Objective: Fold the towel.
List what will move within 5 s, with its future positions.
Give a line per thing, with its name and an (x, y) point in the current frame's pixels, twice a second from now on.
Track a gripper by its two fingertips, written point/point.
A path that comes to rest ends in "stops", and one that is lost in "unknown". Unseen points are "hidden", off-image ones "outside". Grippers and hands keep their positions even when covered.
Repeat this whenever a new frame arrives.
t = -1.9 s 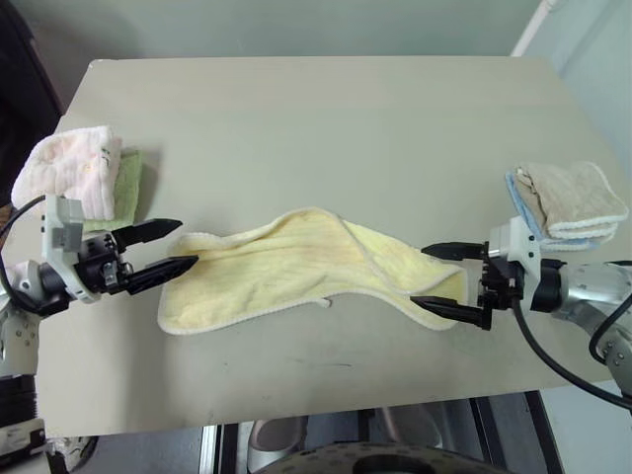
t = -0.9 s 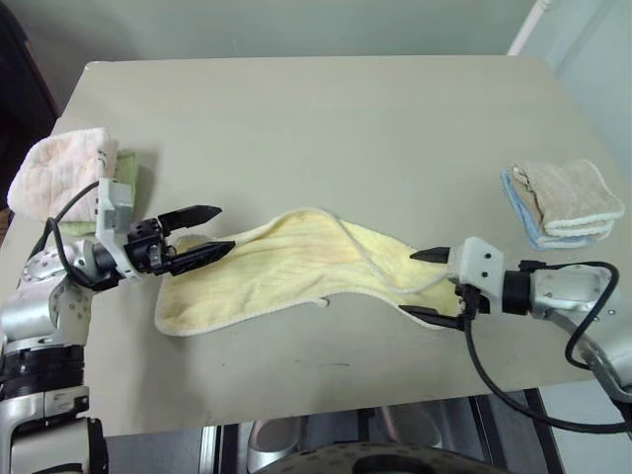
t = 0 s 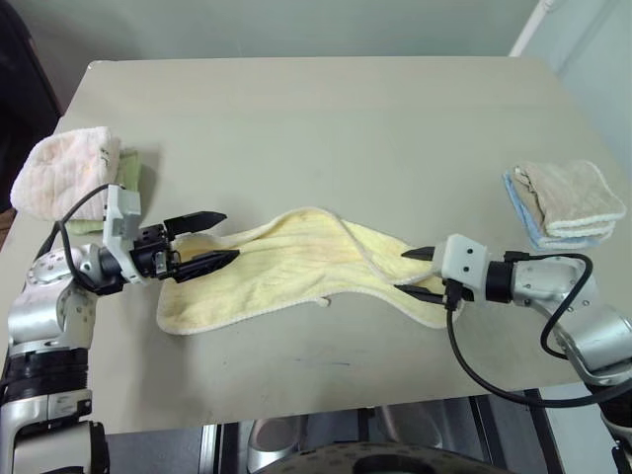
yellow towel: (308, 267) (308, 267) (312, 264) (316, 261) (321, 258) (321, 258) (322, 258) (324, 257) (321, 257) (332, 261) (333, 265)
left gripper: (227, 216)/(240, 252) (214, 192)/(233, 228) (205, 199)/(219, 232) (202, 215)/(213, 243) (201, 232)/(210, 257) (201, 228)/(213, 253) (209, 222)/(221, 246) (219, 224)/(230, 250) (218, 223)/(221, 231) (234, 267)/(236, 270) (232, 274)/(235, 287)
right gripper: (401, 254)/(393, 285) (403, 262)/(395, 274) (419, 227)/(408, 235) (438, 202)/(425, 212) (455, 187)/(440, 199) (455, 192)/(440, 203) (455, 194)/(440, 205) (455, 193)/(440, 204) (456, 193)/(441, 203) (459, 193)/(445, 204) (452, 202)/(439, 212)

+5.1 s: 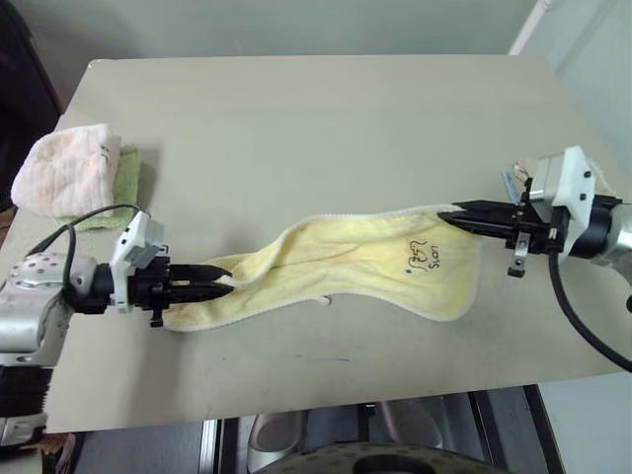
yellow towel: (333, 266) (316, 268) (315, 266) (325, 269) (324, 273) (324, 273) (323, 273) (319, 214) (335, 118) (339, 99) (340, 147)
left gripper: (231, 274)/(234, 288) (223, 244)/(224, 261) (221, 226)/(219, 249) (224, 275)/(220, 308) (220, 280)/(211, 325) (215, 285)/(206, 323) (199, 292)/(206, 303) (185, 147)/(187, 151) (175, 55)/(177, 59) (188, 45)/(191, 49) (189, 119)/(192, 122)
right gripper: (450, 204)/(437, 214) (443, 206)/(429, 216) (443, 208)/(430, 218) (442, 210)/(429, 219) (441, 215)/(429, 224) (442, 215)/(431, 224) (443, 214)/(432, 223) (480, 137)/(467, 146) (512, 50)/(498, 59) (518, 46)/(507, 52) (510, 114)/(498, 121)

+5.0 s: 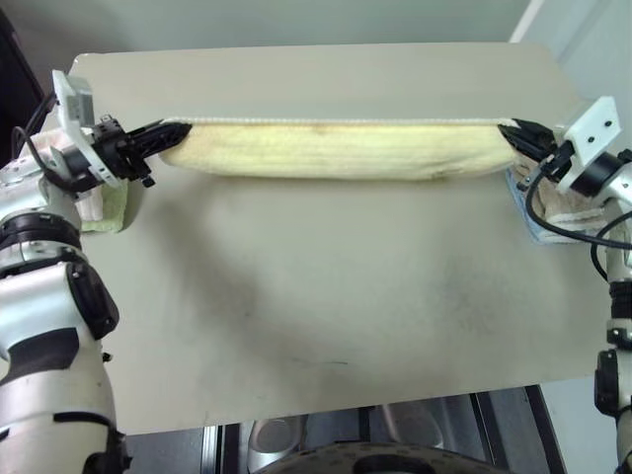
yellow towel: (340, 150) (323, 214) (318, 250) (319, 265) (322, 265) (327, 260) (325, 261) (325, 261) (325, 261) (327, 264) (329, 266)
left gripper: (190, 123)/(192, 126) (177, 190)/(179, 193) (180, 239)/(181, 242) (183, 255)/(184, 258) (193, 244)/(194, 247) (206, 221)/(208, 225) (205, 213)/(220, 229) (181, 157)/(209, 181) (267, 220)/(269, 255) (308, 248)/(308, 289) (318, 255)/(319, 300)
right gripper: (510, 118)/(498, 125) (486, 212)/(474, 218) (481, 260)/(470, 267) (485, 278)/(475, 284) (482, 262)/(472, 267) (470, 239)/(460, 245) (462, 225)/(445, 246) (486, 192)/(453, 217) (467, 253)/(455, 257) (463, 289)/(462, 304) (460, 285)/(461, 307)

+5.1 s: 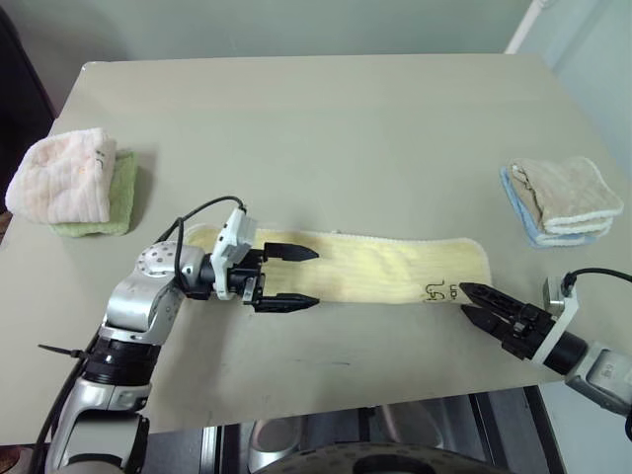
yellow towel: (329, 267) (333, 267) (338, 267) (348, 263) (326, 264) (314, 265) (306, 266) (307, 265) (305, 265) (302, 264) (297, 268)
left gripper: (319, 256)/(320, 301) (321, 258)/(321, 304) (321, 256)/(322, 301) (324, 250)/(325, 295) (325, 238)/(328, 283) (326, 235)/(330, 279) (324, 236)/(329, 279) (320, 207)/(330, 250) (350, 213)/(351, 229) (375, 255)/(376, 258) (352, 284)/(352, 287)
right gripper: (459, 283)/(460, 306) (468, 281)/(471, 301) (478, 279)/(484, 296) (486, 263)/(492, 275) (433, 262)/(436, 268) (383, 264)/(383, 268) (357, 278)/(357, 281) (360, 267)/(341, 293) (397, 212)/(387, 218) (390, 230)/(389, 233) (374, 252)/(373, 255)

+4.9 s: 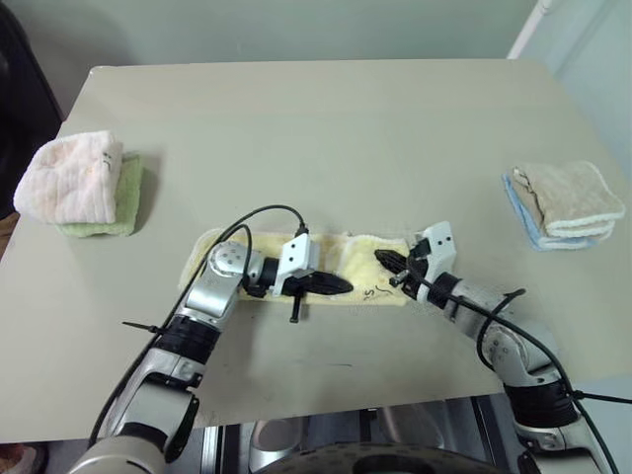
yellow towel: (297, 268) (297, 268) (297, 269) (294, 270) (289, 270) (292, 267) (297, 266) (296, 267) (302, 267) (321, 266) (343, 266)
left gripper: (353, 286)/(353, 289) (350, 277)/(350, 279) (305, 202)/(307, 225) (242, 218)/(241, 236) (181, 268)/(173, 275) (177, 276)/(163, 295) (191, 266)/(177, 287) (205, 268)/(193, 285) (221, 263)/(217, 267) (268, 245)/(266, 248) (337, 264)/(336, 267)
right gripper: (375, 251)/(374, 254) (370, 257)/(369, 260) (369, 240)/(358, 256) (355, 235)/(339, 267) (332, 239)/(316, 278) (334, 236)/(319, 279) (333, 236)/(320, 282) (333, 234)/(318, 280) (347, 230)/(331, 275) (377, 222)/(358, 264) (410, 219)/(384, 256)

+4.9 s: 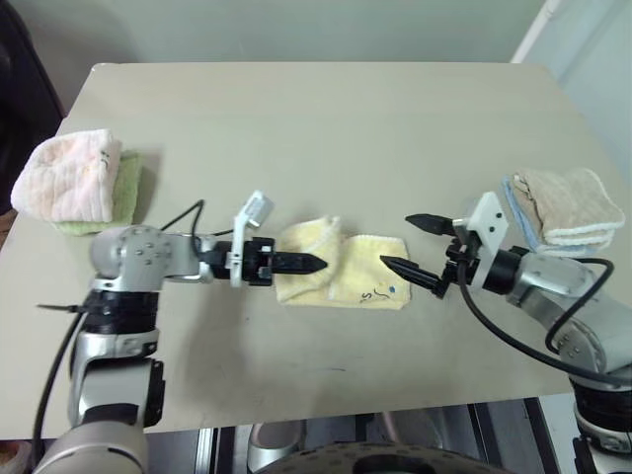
yellow towel: (341, 266) (354, 270) (359, 271) (364, 273) (368, 274) (375, 274) (377, 274) (379, 275) (380, 275) (376, 283) (374, 281)
left gripper: (328, 264)/(327, 267) (374, 266)/(373, 269) (386, 274)/(385, 276) (398, 282)/(396, 284) (409, 284)/(408, 286) (420, 274)/(425, 277) (386, 230)/(394, 240) (374, 220)/(377, 228) (375, 247)/(375, 250) (370, 283)/(370, 286) (369, 291)/(368, 294)
right gripper: (405, 218)/(379, 257) (433, 220)/(402, 255) (436, 221)/(405, 256) (440, 222)/(407, 256) (444, 221)/(410, 256) (449, 217)/(415, 250) (444, 207)/(418, 232) (405, 210)/(395, 220) (385, 226)/(383, 229) (390, 269)/(388, 272) (394, 272)/(392, 275)

